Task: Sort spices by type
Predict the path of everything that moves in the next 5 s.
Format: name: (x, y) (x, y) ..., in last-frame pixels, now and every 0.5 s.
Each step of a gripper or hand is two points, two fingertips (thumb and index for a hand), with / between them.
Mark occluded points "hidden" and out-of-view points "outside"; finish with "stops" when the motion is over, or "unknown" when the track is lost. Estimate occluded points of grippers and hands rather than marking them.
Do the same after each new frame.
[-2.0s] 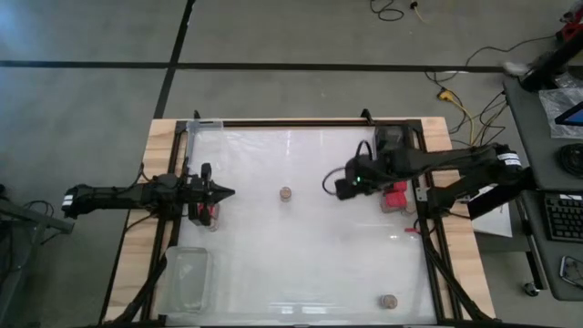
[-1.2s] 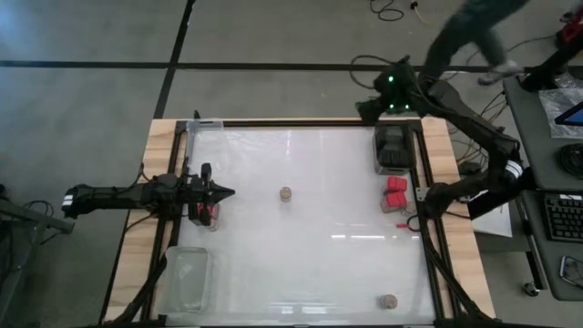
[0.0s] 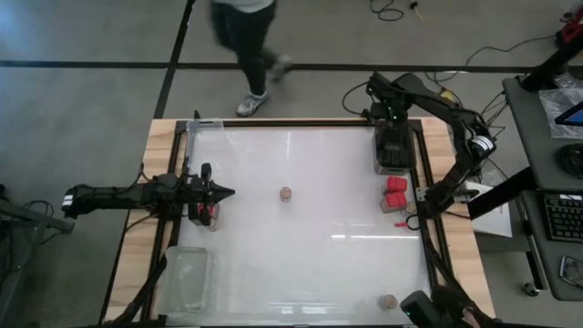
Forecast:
human hand: (463, 319)/(465, 310) (457, 319)/(459, 311) (451, 318)/(454, 308) (445, 315)/(450, 306) (441, 311)/(450, 308) (452, 317)/(451, 309) outside outside outside outside outside
robot's right gripper: (395, 132)/(398, 118) (394, 140)/(396, 126) (391, 141)/(393, 127) (389, 141)/(391, 126) (389, 140)/(391, 128) (386, 130)/(395, 120) (394, 125)/(397, 124) (398, 125)/(398, 124) stops

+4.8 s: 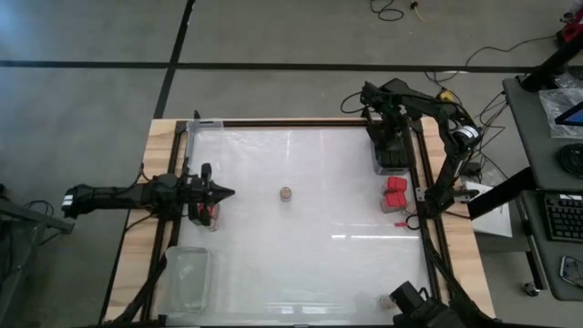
robot's left gripper: (235, 193)/(235, 193) (235, 193)/(235, 193) (235, 193)/(235, 193) (235, 193)/(235, 193) (235, 193)/(235, 193) (234, 188)/(234, 188) (233, 184)/(233, 184) (222, 174)/(222, 176) (216, 174)/(216, 182) (202, 169)/(208, 183) (205, 174)/(213, 192)
robot's right gripper: (397, 133)/(397, 133) (387, 123)/(387, 123) (329, 145)/(329, 145) (297, 195)/(297, 194) (276, 214)/(276, 214) (271, 192)/(271, 191) (280, 152)/(280, 151) (268, 145)/(271, 135) (255, 174)/(256, 158) (264, 218)/(261, 201) (277, 233)/(272, 215)

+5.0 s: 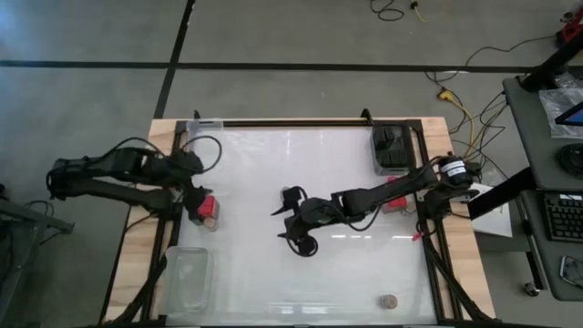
robot's left gripper: (205, 174)/(213, 192) (204, 195)/(209, 213) (198, 202)/(202, 221) (195, 203)/(196, 223) (195, 201)/(197, 221) (195, 206)/(197, 225) (194, 206)/(195, 223) (191, 207)/(192, 222) (203, 213)/(206, 228) (247, 204)/(247, 220) (250, 194)/(249, 209)
robot's right gripper: (277, 233)/(272, 215) (271, 234)/(265, 211) (269, 232)/(264, 208) (269, 232)/(264, 209) (275, 240)/(268, 217) (279, 241)/(273, 218) (281, 241)/(275, 219) (283, 241)/(276, 219) (285, 238)/(279, 216) (307, 207)/(307, 186) (317, 210)/(317, 187)

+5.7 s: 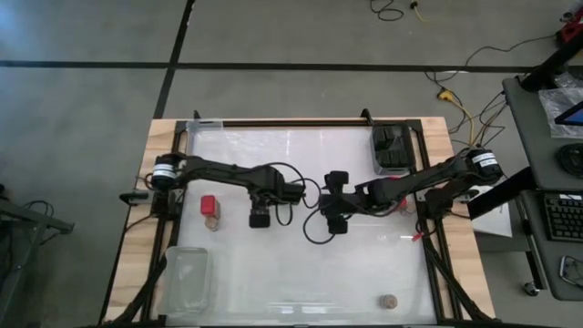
black-lidded rectangular spice container: hidden hidden (266, 208) hidden hidden hidden (274, 203) (284, 202) (288, 202) (291, 202) (295, 201)
robot's left gripper: (259, 194)/(259, 209) (265, 195)/(265, 213) (258, 191)/(259, 211) (252, 194)/(257, 211) (266, 194)/(270, 211) (278, 192)/(280, 210) (258, 189)/(260, 207) (270, 182)/(276, 199) (282, 175)/(289, 191) (270, 182)/(279, 197) (281, 186)/(289, 201)
robot's right gripper: (321, 212)/(322, 190) (321, 212)/(321, 189) (321, 212)/(321, 190) (319, 215)/(319, 192) (313, 214)/(314, 191) (313, 220)/(311, 197) (313, 220)/(311, 197) (313, 220)/(311, 197) (312, 220)/(309, 197) (312, 215)/(309, 193) (312, 212)/(309, 190)

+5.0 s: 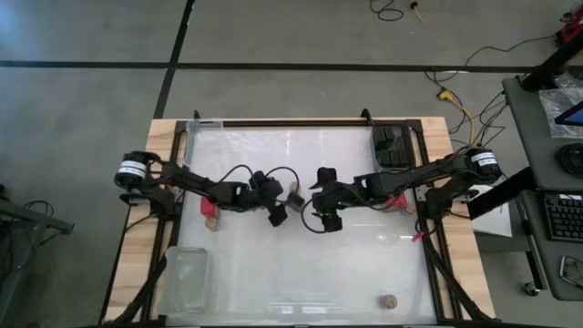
robot's left gripper: (281, 186)/(289, 201) (287, 176)/(296, 191) (284, 178)/(292, 193) (278, 179)/(286, 194) (278, 180)/(286, 194) (278, 185)/(285, 200) (280, 189)/(286, 205) (281, 189)/(287, 204) (286, 186)/(292, 202) stops
robot's right gripper: (312, 212)/(309, 190) (304, 210)/(301, 187) (300, 205)/(301, 184) (298, 206)/(300, 186) (297, 204)/(299, 188) (297, 200)/(297, 184) (319, 204)/(318, 189) (350, 201)/(350, 186) (360, 202)/(361, 186) stops

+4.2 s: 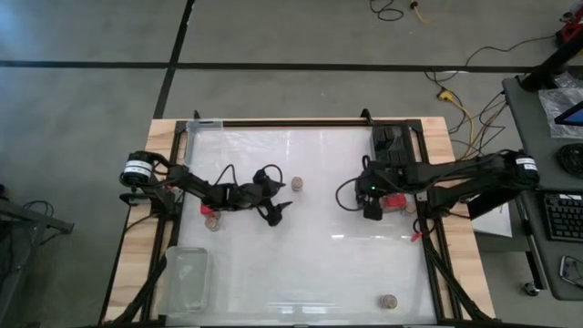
robot's right gripper: (358, 202)/(360, 187) (361, 204)/(363, 187) (362, 203)/(364, 183) (354, 201)/(355, 181) (362, 203)/(365, 183) (366, 205)/(367, 185) (364, 205)/(364, 185) (364, 204)/(363, 188) (368, 191)/(366, 176) (376, 160)/(372, 143) (398, 143)/(396, 127)

